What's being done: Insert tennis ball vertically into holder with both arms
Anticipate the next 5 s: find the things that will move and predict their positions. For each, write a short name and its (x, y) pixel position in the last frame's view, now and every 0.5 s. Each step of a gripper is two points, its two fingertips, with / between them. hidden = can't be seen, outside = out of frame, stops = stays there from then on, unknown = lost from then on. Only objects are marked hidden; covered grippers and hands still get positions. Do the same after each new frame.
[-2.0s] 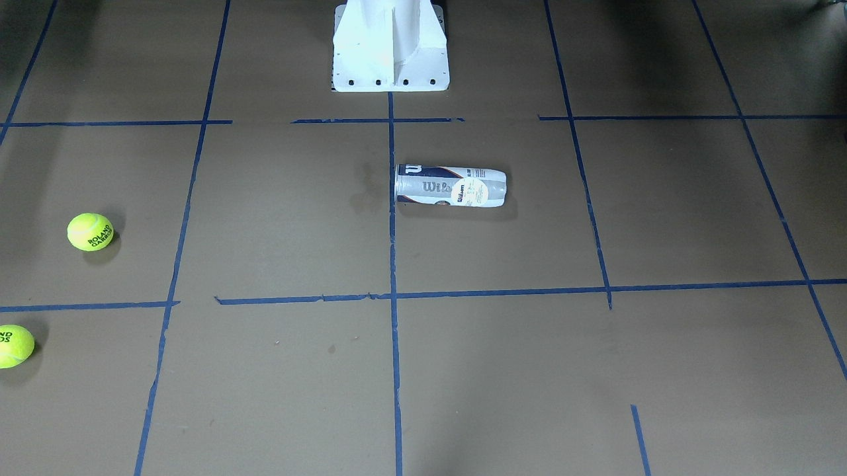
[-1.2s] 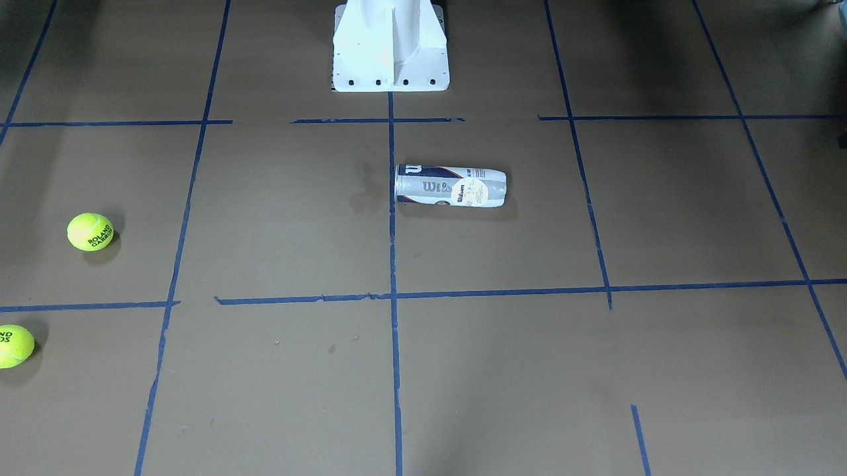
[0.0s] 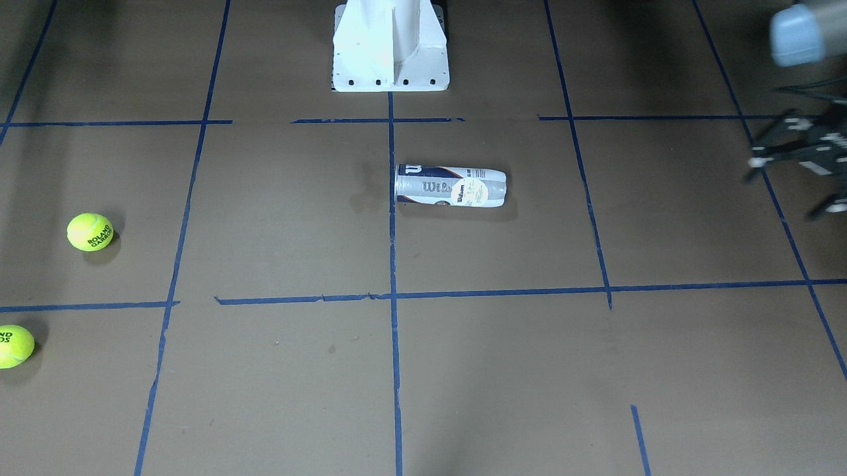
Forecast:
robot's left gripper: (795, 222)/(737, 187) (614, 222)/(575, 176) (506, 208)/(477, 166) (456, 187)/(435, 147) (435, 181)/(427, 145) (418, 189)/(416, 155) (415, 190)/(413, 158) (416, 195)/(414, 164) (417, 207)/(415, 176) (419, 211)/(416, 180) (416, 210)/(413, 183)

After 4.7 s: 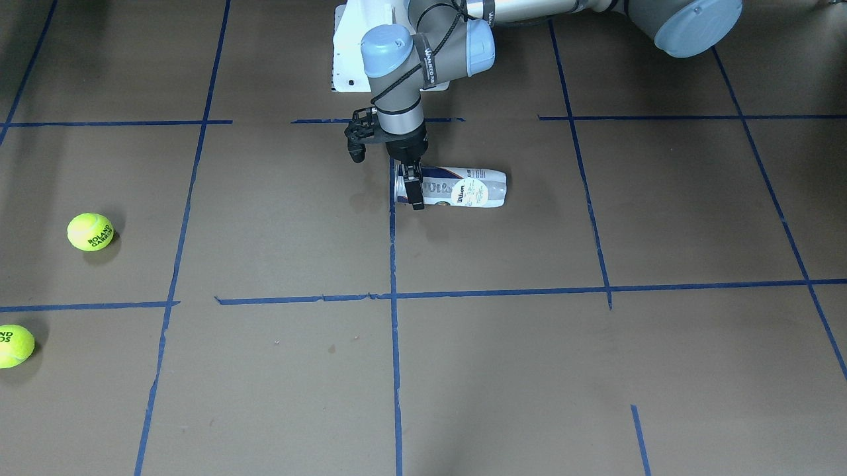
white tennis ball can: (451, 188) (436, 185) (416, 177) (388, 161) (360, 144) (371, 160) (384, 178) (392, 190) (397, 197) stops
robot's left gripper: (419, 211)/(416, 181) (409, 209)/(407, 183) (382, 197)/(379, 171) (347, 179)/(334, 152) (344, 158)/(322, 125) (357, 154)/(333, 117) (384, 192)/(359, 156) (394, 208)/(368, 172) (403, 221)/(374, 185) (402, 221)/(372, 185) (399, 220)/(368, 181)

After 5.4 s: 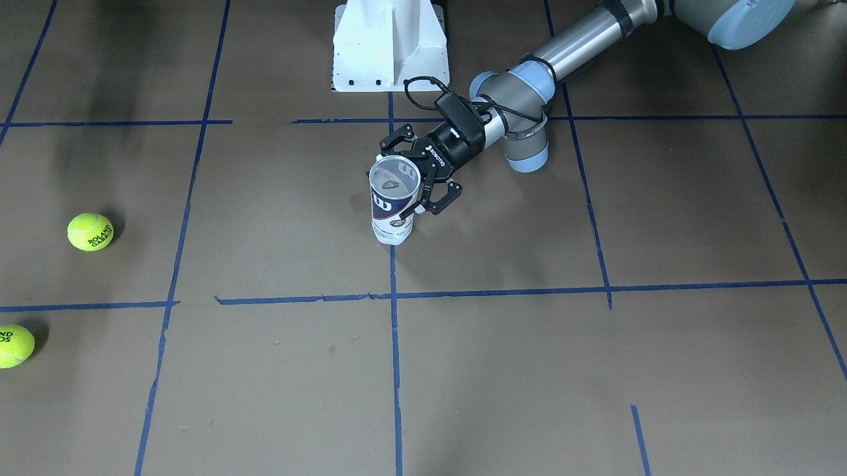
yellow tennis ball: (90, 231) (90, 231) (90, 231) (90, 231) (90, 231) (94, 229) (108, 219) (130, 204) (184, 185) (260, 166) (337, 147)
robot's right gripper: outside (62, 201)/(4, 213) (92, 221)/(38, 234) (108, 222)/(56, 234) (113, 231)/(63, 244) (114, 236)/(78, 246) (127, 228)/(93, 239) (164, 203)/(127, 214) (222, 177)/(182, 186) (301, 146)/(260, 153) (366, 148)/(324, 153)

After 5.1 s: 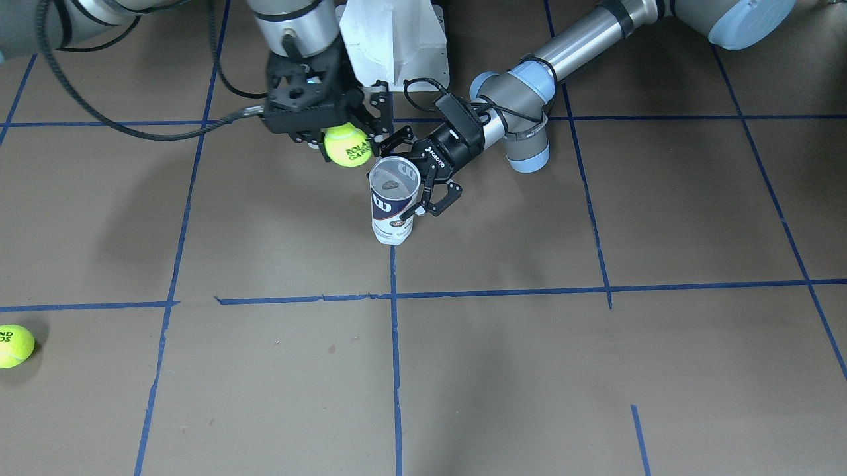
yellow tennis ball: (348, 144) (382, 157) (394, 163) (394, 166) hidden hidden hidden hidden hidden hidden hidden
robot's right gripper: (374, 150)/(332, 155) (420, 168)/(377, 170) (420, 173)/(378, 175) (418, 173)/(374, 174) (430, 160)/(371, 161) (406, 147)/(347, 150) (344, 163)/(283, 168) (232, 202)/(165, 212) (88, 232)/(11, 250) (15, 274)/outside (1, 308)/outside

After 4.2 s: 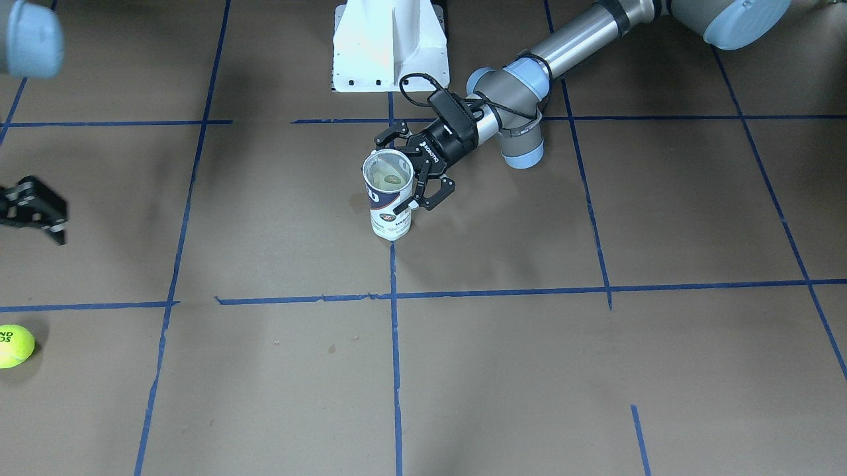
yellow tennis ball: (9, 346) (9, 346) (9, 346) (9, 346) (9, 346) (7, 350) (5, 353) (17, 348) (74, 315) (140, 279) (245, 224)
robot's right gripper: (44, 247)/outside (6, 293)/outside (0, 318)/outside (27, 320)/outside (33, 322)/outside (36, 325)/outside (35, 336)/outside (30, 345)/outside (83, 325)/(38, 338) (213, 241)/(169, 249) (335, 188)/(294, 193)

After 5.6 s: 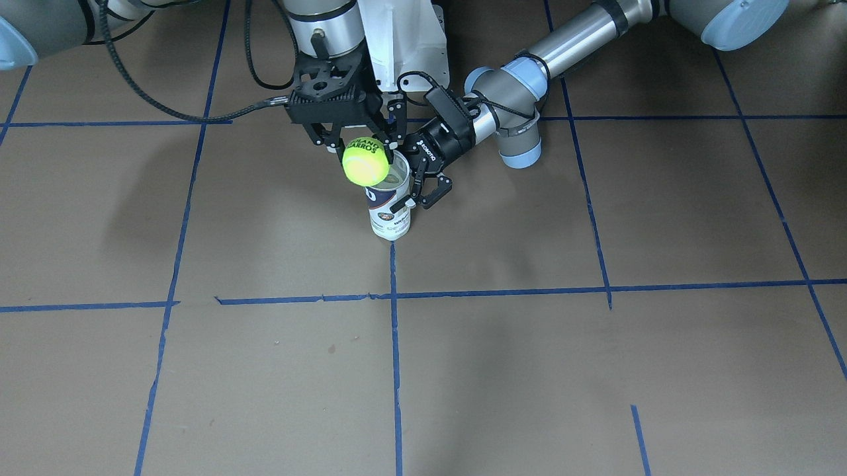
yellow tennis ball: (367, 161) (378, 166) (384, 179) (386, 190) stops
robot's left gripper: (389, 213)/(359, 174) (389, 213)/(359, 175) (389, 213)/(359, 174) (390, 211)/(359, 170) (382, 191)/(350, 147) (374, 168)/(341, 120) (369, 167)/(331, 122) (388, 171)/(344, 130) (460, 209)/(410, 171) (569, 257)/(511, 223) (701, 261)/(633, 227)
robot's right gripper: (392, 155)/(352, 158) (402, 148)/(361, 152) (411, 136)/(353, 143) (389, 122)/(328, 129) (353, 137)/(290, 145) (323, 146)/(258, 155) (223, 178)/(153, 191) (92, 200)/(14, 218) outside outside outside

